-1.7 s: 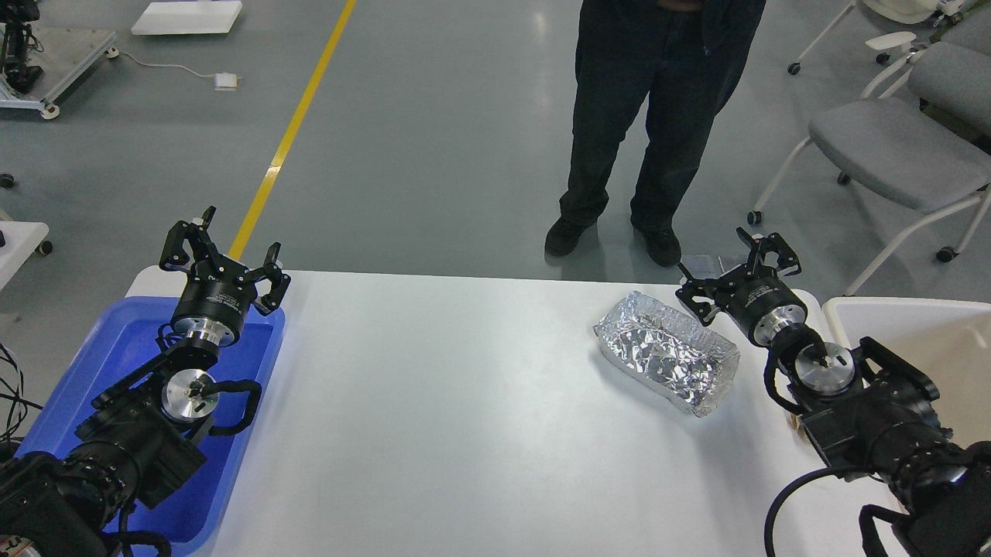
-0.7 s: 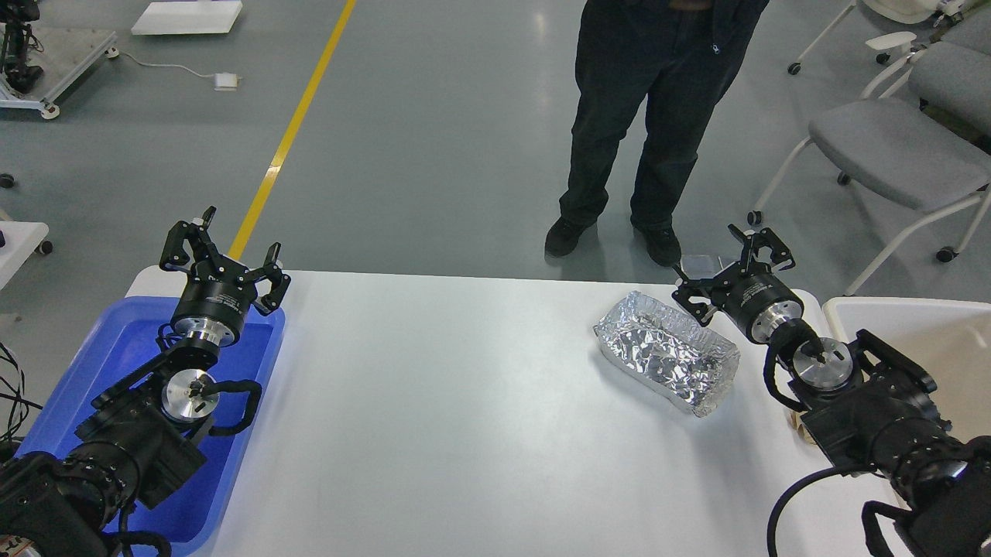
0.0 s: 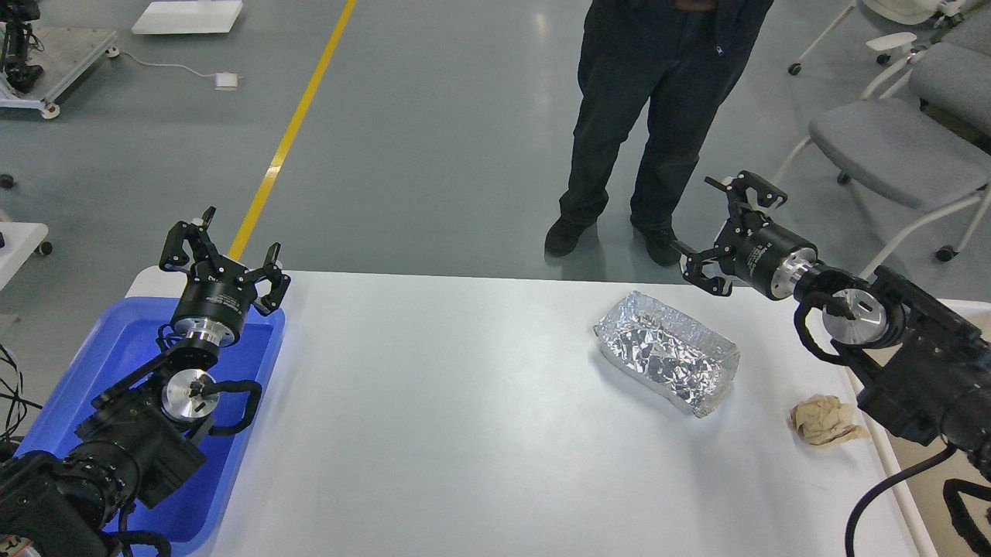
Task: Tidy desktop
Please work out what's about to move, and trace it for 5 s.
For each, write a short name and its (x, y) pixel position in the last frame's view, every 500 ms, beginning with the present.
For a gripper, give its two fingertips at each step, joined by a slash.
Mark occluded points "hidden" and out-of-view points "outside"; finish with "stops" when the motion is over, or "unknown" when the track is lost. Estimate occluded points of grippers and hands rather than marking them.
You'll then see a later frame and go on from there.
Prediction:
aluminum foil tray: (666, 353) (666, 353) (666, 353) (666, 353) (666, 353) (666, 353) (666, 353) (666, 353) (660, 353) (649, 351) (674, 316)
robot's right gripper: (716, 178)/(683, 235) (672, 219)/(688, 270) (689, 280)/(731, 307) (715, 326)/(762, 347) (709, 337)/(756, 357) (702, 345)/(742, 363) (703, 355)/(738, 370) (710, 361)/(725, 368) (709, 369)/(709, 369) (700, 357)/(700, 357) (725, 318)/(725, 318)

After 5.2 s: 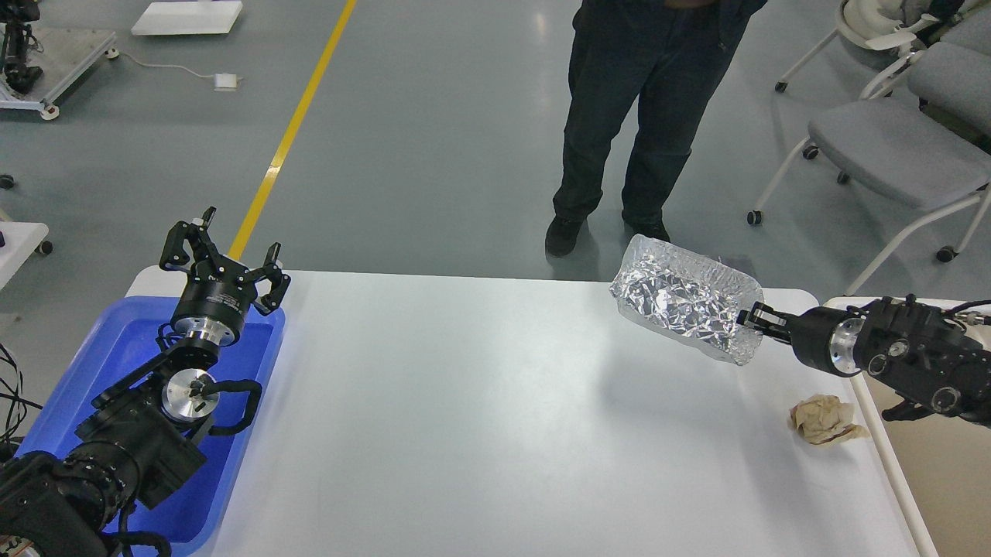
aluminum foil tray: (687, 299) (744, 261) (843, 238) (912, 271) (947, 318) (983, 365) (968, 407) (948, 438) hidden hidden hidden
robot's right gripper: (737, 306)/(737, 306) (794, 270)/(794, 270) (896, 258)/(896, 258) outside outside outside outside outside outside outside outside/(967, 296)

